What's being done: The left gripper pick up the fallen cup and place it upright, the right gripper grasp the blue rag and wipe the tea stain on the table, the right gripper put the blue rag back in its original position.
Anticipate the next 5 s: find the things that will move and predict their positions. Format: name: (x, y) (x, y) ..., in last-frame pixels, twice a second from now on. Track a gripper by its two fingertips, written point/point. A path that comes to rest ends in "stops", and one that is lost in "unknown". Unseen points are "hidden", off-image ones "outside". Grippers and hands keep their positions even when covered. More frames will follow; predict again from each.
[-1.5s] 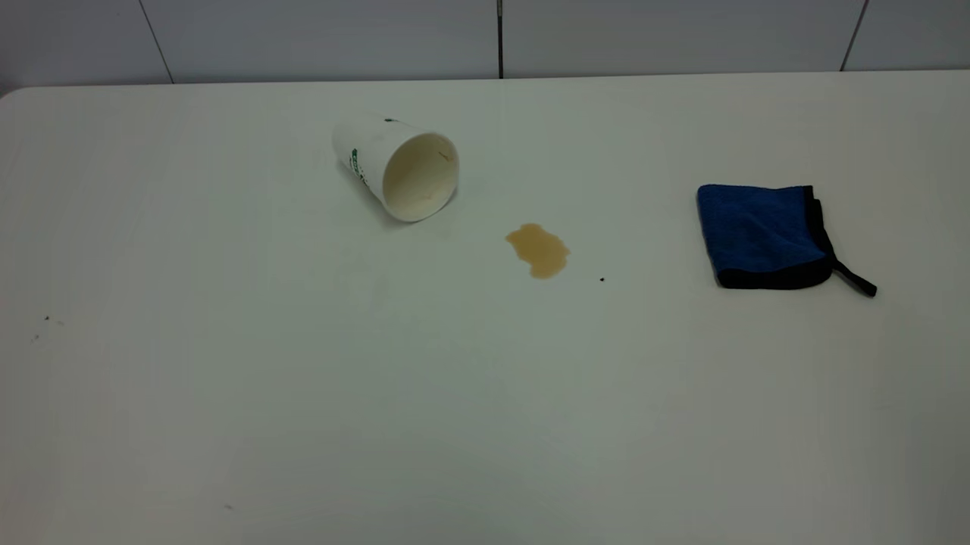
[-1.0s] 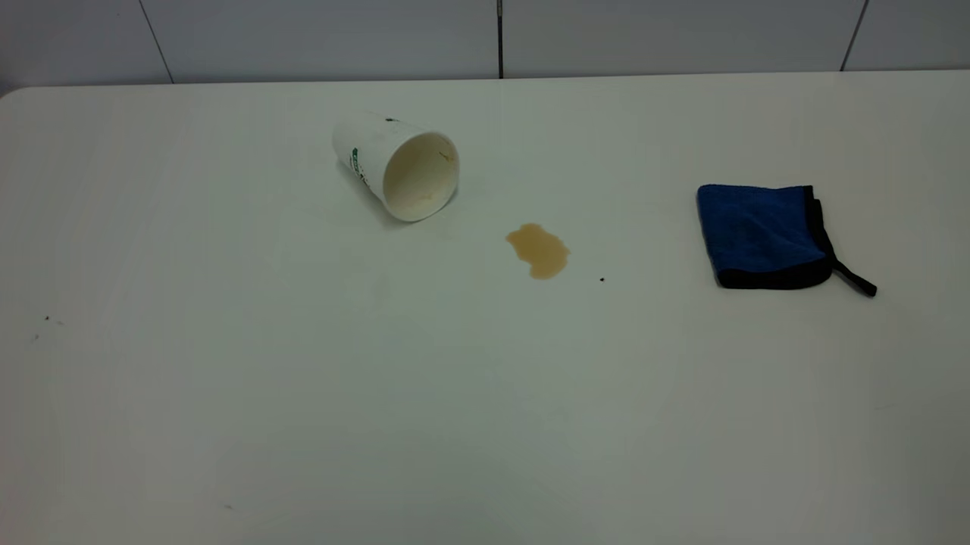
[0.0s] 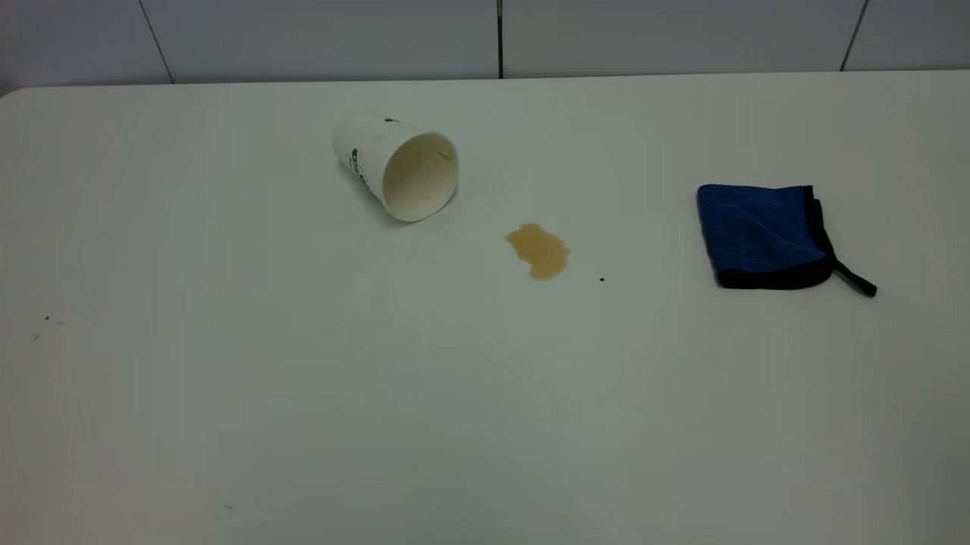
white paper cup: (396, 167) (396, 167) (396, 167) (396, 167) (396, 167) (396, 167) (396, 167) (394, 165) (386, 157) (379, 149) (387, 141)
robot's left gripper: outside outside outside outside/(34, 137) (312, 149)/(367, 169) (359, 97)/(403, 139) (381, 113)/(420, 155) (386, 109)/(423, 151) (378, 120)/(394, 138) (359, 77)/(360, 77) (362, 116)/(362, 116)

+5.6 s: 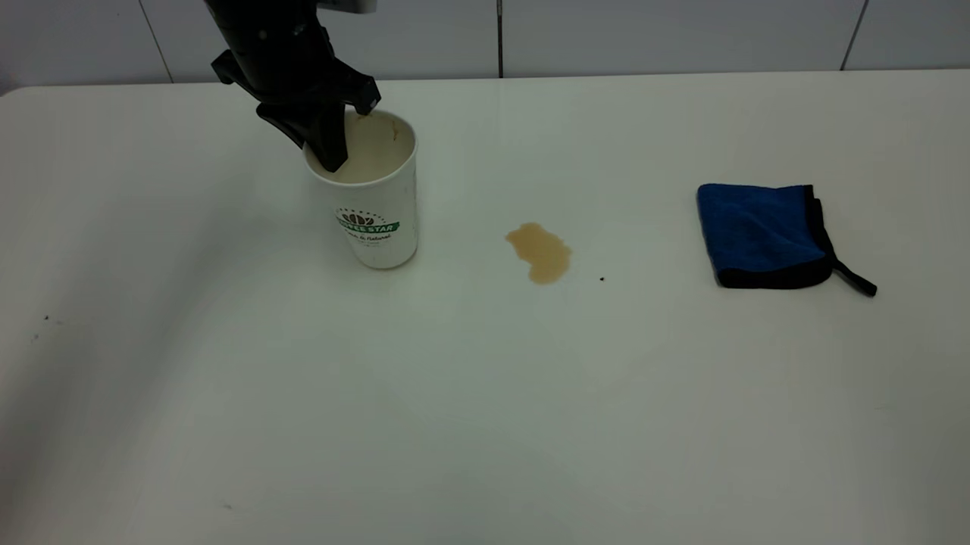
robot's left gripper: (335, 160)/(336, 160) (335, 162)/(346, 165) (312, 110)/(355, 120) outside outside outside outside stops

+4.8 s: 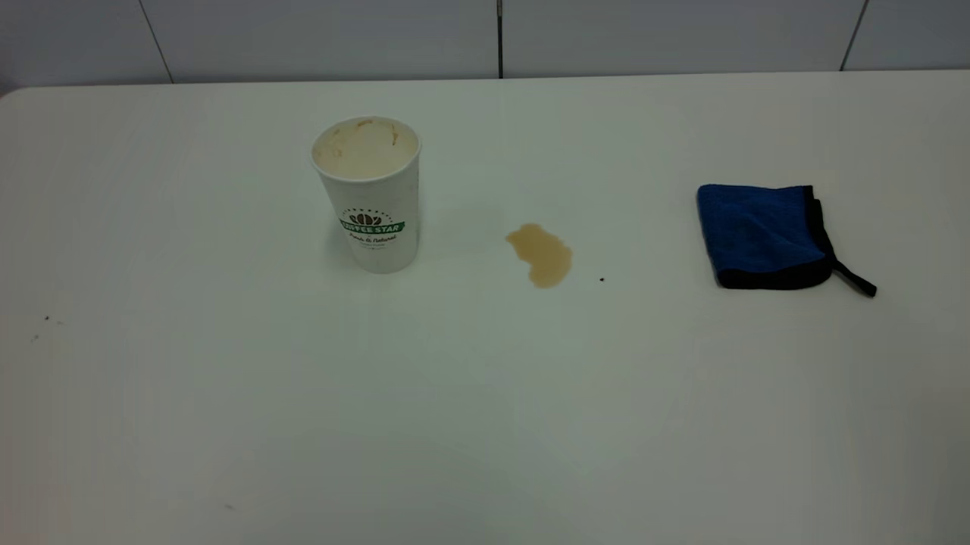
blue rag with black trim: (768, 238) (768, 238) (768, 238) (768, 238) (710, 235) (619, 231) (580, 274) (625, 287) (727, 233) (750, 227) (750, 227)
robot's right gripper: outside outside (815, 165)/(864, 145) (764, 210)/(802, 188) (756, 237)/(784, 219) (642, 220)/(644, 217) (503, 262)/(505, 259) (629, 287)/(630, 285) (751, 226)/(754, 224) (753, 165)/(802, 145) outside

